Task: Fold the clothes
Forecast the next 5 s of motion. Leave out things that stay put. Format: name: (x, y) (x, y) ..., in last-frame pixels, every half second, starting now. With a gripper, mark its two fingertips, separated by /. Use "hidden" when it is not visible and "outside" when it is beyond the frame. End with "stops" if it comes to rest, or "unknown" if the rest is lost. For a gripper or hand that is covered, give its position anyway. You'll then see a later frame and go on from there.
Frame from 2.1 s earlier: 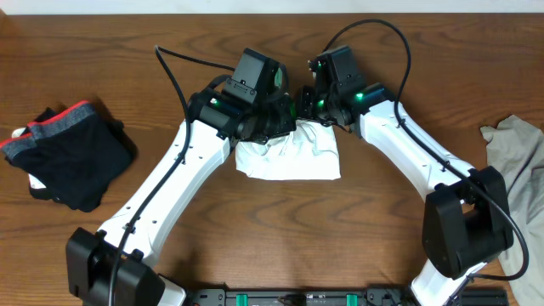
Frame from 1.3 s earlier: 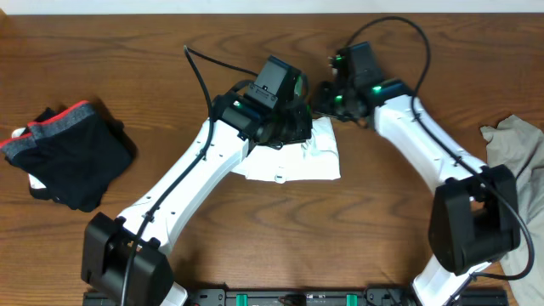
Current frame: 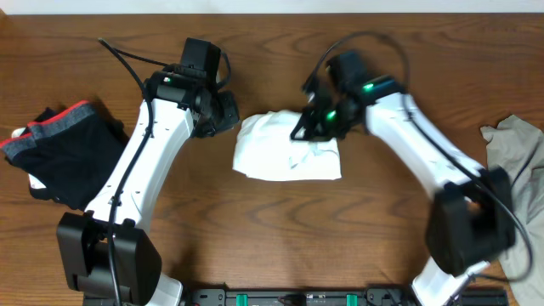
white garment: (286, 146) (315, 143) (327, 145) (335, 145) (335, 146) (335, 149) (332, 151) (326, 151) (315, 156) stops
robot's left gripper: (224, 123)/(229, 121) (223, 126)/(228, 124) (226, 126)/(237, 123) (274, 114)/(287, 114) (305, 127)/(317, 129) (311, 144)/(323, 146) (302, 161)/(313, 162) (293, 168)/(305, 170) (269, 134)/(287, 139) (259, 114)/(276, 115) (273, 148)/(288, 148)
robot's right gripper: (293, 135)/(294, 135) (336, 148)/(340, 149) (355, 150)/(363, 151) (356, 150)/(364, 150) (356, 150)/(363, 150) (356, 149)/(363, 150) (362, 143)/(369, 144) (382, 132)/(391, 134) (368, 129)/(378, 131) (311, 141)/(319, 141) (303, 175)/(311, 176)

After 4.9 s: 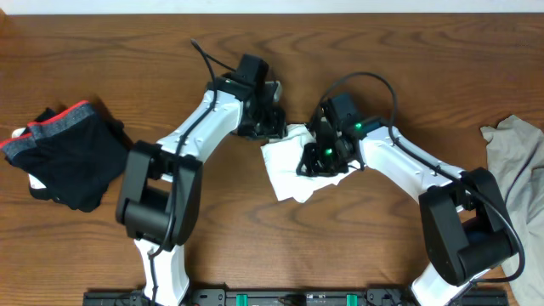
white garment: (314, 158) (313, 157) (311, 155) (309, 153) (310, 153) (311, 153) (304, 150) (298, 150) (297, 150) (298, 150) (260, 138)
robot's left gripper: (272, 135)/(288, 135) (283, 176)/(295, 177) (277, 186)/(287, 188) (262, 133)/(276, 134) (288, 142)/(303, 149) (289, 151)/(303, 156) (290, 150)/(290, 150) (271, 157)/(280, 155) (257, 130)/(280, 130) (263, 141)/(285, 144) (282, 149)/(283, 149)
robot's right gripper: (298, 172)/(305, 173) (319, 167)/(330, 166) (340, 154)/(357, 151) (345, 154)/(366, 150) (339, 137)/(363, 133) (350, 137)/(372, 136) (351, 136)/(372, 136) (351, 138)/(373, 138) stops

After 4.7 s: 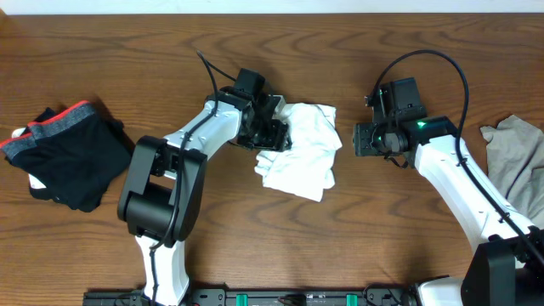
white garment: (299, 150) (234, 129) (169, 108) (112, 117) (66, 126) (64, 134) (61, 142) (60, 148) (60, 146) (55, 144) (55, 144)
robot's left gripper: (274, 145)/(292, 148) (256, 134)/(257, 134) (153, 108)/(154, 108) (58, 103)/(59, 102) (44, 135)/(45, 134) (22, 149)/(28, 112) (30, 83)/(43, 59) (56, 143)/(55, 111) (50, 129)/(53, 99) (124, 99)/(162, 86) (132, 141)/(175, 132)
robot's right gripper: (353, 140)/(375, 140) (353, 142)/(376, 142) (354, 144)/(376, 144) (354, 145)/(377, 145) (355, 147)/(378, 147) (356, 148)/(380, 147) (357, 148)/(380, 148) (357, 152)/(381, 152) (350, 148)/(386, 148) (343, 121)/(383, 120) (367, 129)/(413, 128)

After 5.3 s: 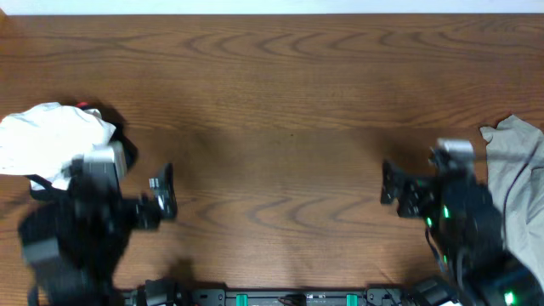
robot's left gripper: (117, 166)/(171, 167) (116, 196)/(175, 200) (116, 196)/(175, 200) (116, 196)/(175, 200) (116, 196)/(175, 200) (117, 196)/(176, 200) (117, 196)/(176, 200) (117, 196)/(176, 200) (118, 196)/(176, 200) (131, 199)/(187, 208) (153, 187)/(199, 193)
robot's right gripper: (386, 164)/(435, 167) (404, 214)/(454, 222) (408, 214)/(457, 223) (440, 218)/(487, 238) (435, 206)/(477, 229) (431, 167)/(468, 187) (431, 163)/(470, 181) (428, 163)/(468, 179) stops

